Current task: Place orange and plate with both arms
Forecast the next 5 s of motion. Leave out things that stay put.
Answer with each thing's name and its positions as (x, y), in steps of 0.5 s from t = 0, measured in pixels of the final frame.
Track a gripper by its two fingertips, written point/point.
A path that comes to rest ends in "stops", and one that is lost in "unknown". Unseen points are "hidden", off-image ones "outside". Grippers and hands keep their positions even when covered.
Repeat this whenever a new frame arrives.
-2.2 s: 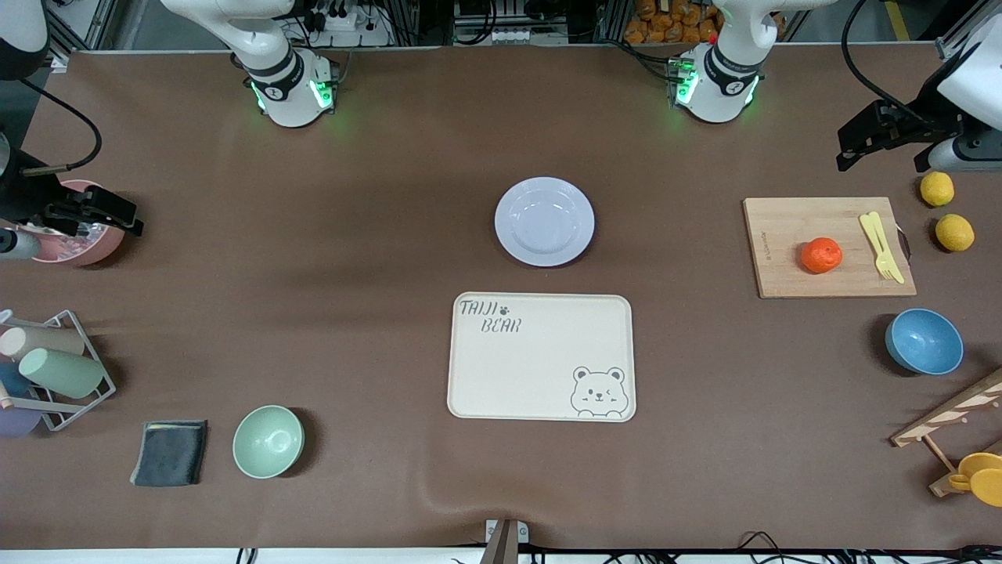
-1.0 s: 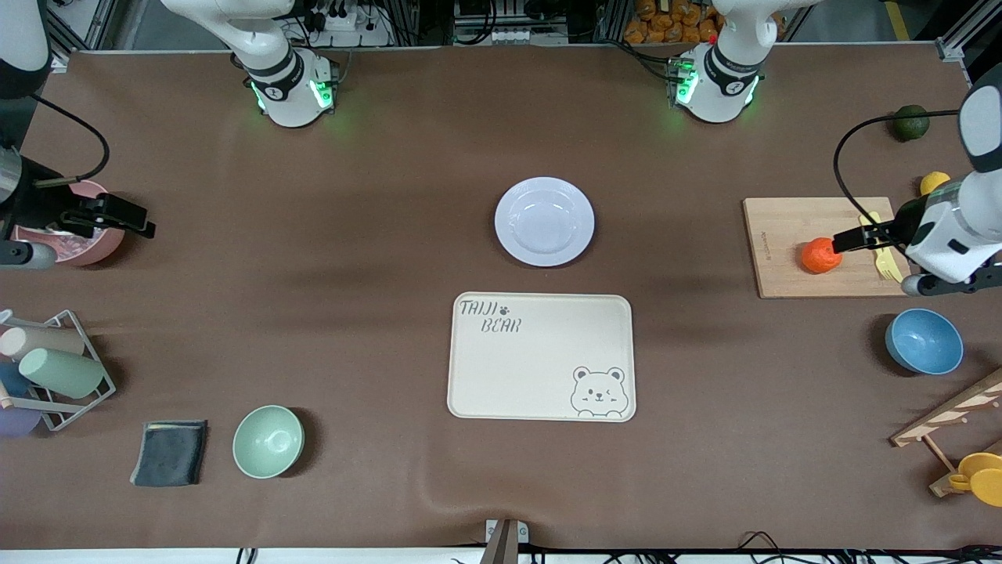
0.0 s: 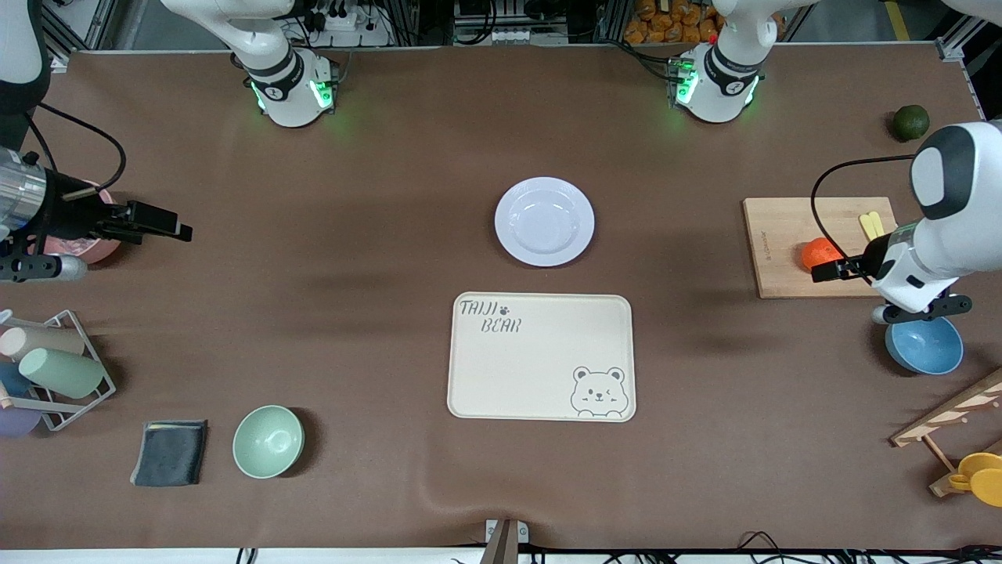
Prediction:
orange: (820, 255) (820, 255) (820, 255) (820, 256) (820, 257) (820, 258) (800, 256) (750, 251) hidden hidden hidden
robot's left gripper: (817, 277)/(865, 269) (807, 271)/(855, 266) (813, 258)/(858, 259) (808, 251)/(853, 255) (807, 250)/(849, 256) (803, 263)/(835, 270) (793, 260)/(831, 266) (699, 240)/(738, 243) (564, 204)/(599, 203) (530, 210)/(562, 208) (522, 217)/(551, 213)
robot's right gripper: (143, 238)/(189, 235) (171, 248)/(211, 246) (199, 259)/(234, 258) (254, 260)/(284, 262) (289, 260)/(312, 266) (318, 267)/(339, 271) (344, 262)/(364, 266) (367, 261)/(387, 262) (384, 259)/(404, 258) (393, 258)/(413, 255) (404, 255)/(426, 251)

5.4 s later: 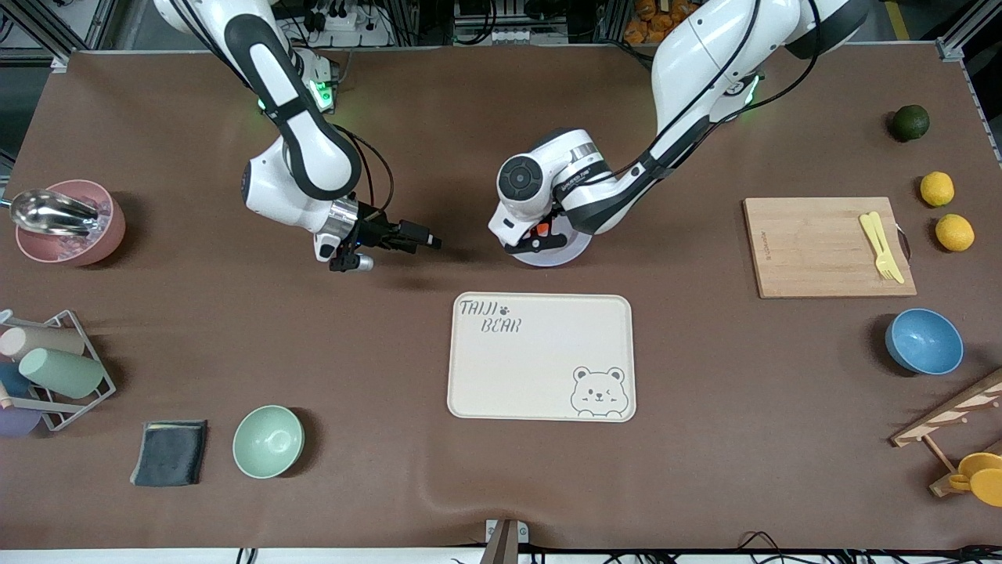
orange: (539, 221) (539, 221) (539, 221) (539, 221) (539, 221) (540, 223) (548, 230) (553, 243) (557, 273) (550, 337) (540, 364)
white plate: (545, 221) (545, 221) (545, 221) (545, 221) (545, 221) (546, 221) (551, 224) (556, 234) (560, 261) (556, 322) (546, 350)
robot's left gripper: (520, 218)/(550, 214) (517, 230)/(557, 222) (610, 278)/(657, 266) (703, 291)/(757, 284) (784, 258)/(845, 256) (851, 200)/(918, 199) (863, 182)/(932, 181) (865, 175)/(935, 174) stops
robot's right gripper: (416, 249)/(440, 245) (421, 248)/(443, 244) (450, 238)/(469, 231) (477, 225)/(491, 219) (490, 224)/(501, 219) (503, 219)/(510, 216) (512, 220)/(512, 219) (516, 227)/(516, 226) (518, 254)/(518, 253) (518, 309)/(519, 309) (506, 334)/(507, 335)

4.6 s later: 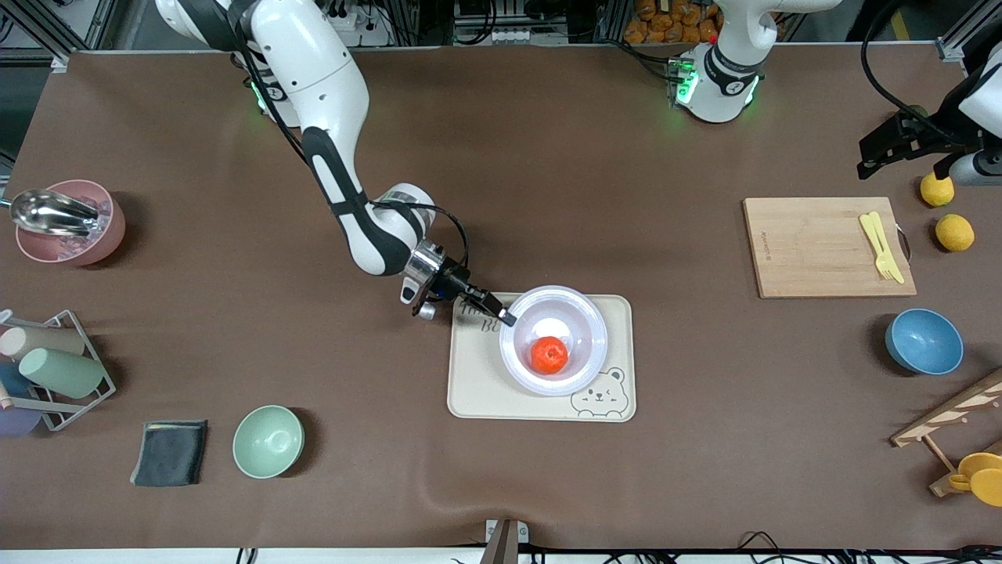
white plate: (554, 340) (542, 353) stops
robot's right gripper: (516, 321)/(516, 321) (503, 336)/(506, 337) (490, 335)/(502, 336) (467, 349)/(483, 354) (425, 357)/(444, 362) (324, 355)/(348, 358) (207, 334)/(244, 328) (108, 293)/(157, 287) (45, 250)/(101, 244) (47, 243)/(106, 238) (20, 198)/(82, 197)

